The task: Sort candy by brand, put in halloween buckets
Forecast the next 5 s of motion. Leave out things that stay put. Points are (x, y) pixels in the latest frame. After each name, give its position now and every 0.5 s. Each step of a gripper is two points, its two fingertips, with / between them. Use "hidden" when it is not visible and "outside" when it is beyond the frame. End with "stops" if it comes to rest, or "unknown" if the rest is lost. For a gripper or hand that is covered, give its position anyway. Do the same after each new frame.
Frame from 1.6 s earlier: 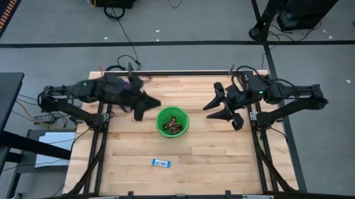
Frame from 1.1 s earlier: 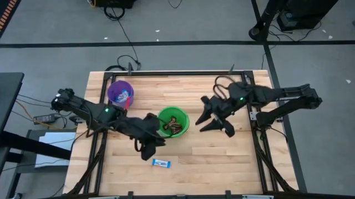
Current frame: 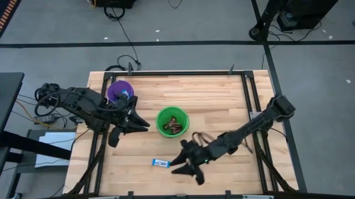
robot's right gripper: (172, 171)/(170, 164) (169, 168)/(169, 161) (168, 169)/(169, 162) (161, 167)/(162, 161) (165, 165)/(166, 158) (166, 167)/(166, 160) (162, 167)/(163, 160) (162, 166)/(163, 160) (161, 169)/(163, 162) (164, 168)/(164, 167) (163, 169)/(163, 168)

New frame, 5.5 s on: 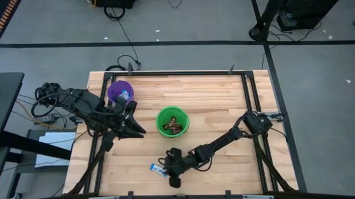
blue and white candy bar: (159, 170) (159, 169) (159, 169) (162, 159) (164, 149) (170, 137) (189, 126) (192, 121) (157, 113) (137, 105) (129, 97)
robot's left gripper: (146, 133)/(144, 136) (144, 136)/(142, 139) (145, 134)/(143, 138) (145, 134)/(143, 137) (145, 134)/(143, 137) (142, 140)/(139, 144) (142, 101)/(143, 104) (121, 78)/(123, 79) (110, 69)/(112, 70) (112, 71)/(113, 72) (115, 74)/(117, 75)
robot's right gripper: (163, 174)/(163, 170) (160, 176)/(161, 167) (162, 174)/(163, 168) (163, 173)/(163, 173) (166, 155)/(166, 154) (175, 129)/(175, 129) (184, 126)/(184, 125) (207, 119)/(207, 119) (155, 107)/(155, 107) (131, 109)/(131, 109) (131, 96)/(131, 96)

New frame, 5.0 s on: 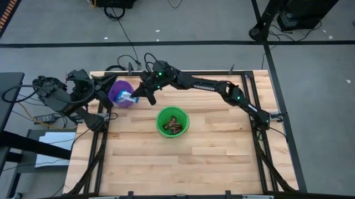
blue and white candy bar: (129, 97) (126, 95) (127, 94) (126, 95) (125, 97) (125, 99) (124, 97) (120, 93) (120, 96) stops
robot's left gripper: (115, 74)/(117, 75) (118, 85)/(120, 86) (115, 91)/(119, 94) (115, 92)/(121, 96) (118, 92)/(123, 94) (121, 93)/(122, 93) (121, 92)/(121, 92) (117, 86)/(117, 86) (115, 91)/(115, 91) (113, 90)/(113, 90) (111, 89)/(114, 89)
robot's right gripper: (131, 96)/(131, 96) (128, 94)/(128, 94) (130, 90)/(130, 90) (128, 94)/(128, 94) (128, 96)/(128, 96) (127, 98)/(127, 98) (127, 97)/(127, 96) (130, 102)/(128, 99) (149, 96)/(146, 92) (194, 108)/(191, 103) (223, 115)/(219, 108)

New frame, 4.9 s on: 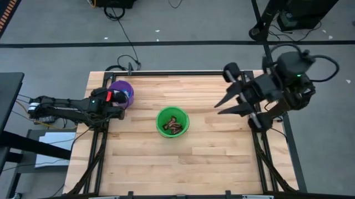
robot's left gripper: (112, 90)/(114, 90) (113, 89)/(122, 88) (143, 102)/(142, 110) (145, 122)/(141, 131) (145, 125)/(141, 135) (157, 148)/(153, 159) (154, 140)/(153, 149) (140, 133)/(138, 141) (143, 127)/(141, 134) (146, 115)/(145, 121) (141, 109)/(140, 117)
robot's right gripper: (218, 113)/(215, 107) (221, 119)/(218, 113) (218, 127)/(216, 123) (222, 137)/(222, 136) (231, 133)/(231, 132) (238, 159)/(237, 159) (236, 152)/(236, 152) (247, 152)/(246, 152) (241, 148)/(241, 147) (233, 133)/(233, 133) (237, 131)/(237, 130)

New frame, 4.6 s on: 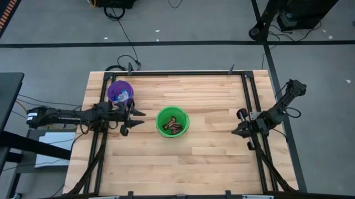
robot's left gripper: (146, 115)/(144, 122) (137, 107)/(137, 115) (135, 107)/(134, 114) (137, 110)/(136, 117) (137, 110)/(136, 117) (137, 110)/(136, 117) (138, 111)/(137, 118) stops
robot's right gripper: (232, 133)/(232, 132) (236, 129)/(236, 128) (235, 127)/(235, 127) (232, 124)/(232, 124) (228, 131)/(228, 130) (224, 133)/(224, 133) (217, 116)/(217, 116) (218, 109)/(218, 109) (224, 101)/(224, 101) (222, 103)/(222, 103) (222, 104)/(222, 103)

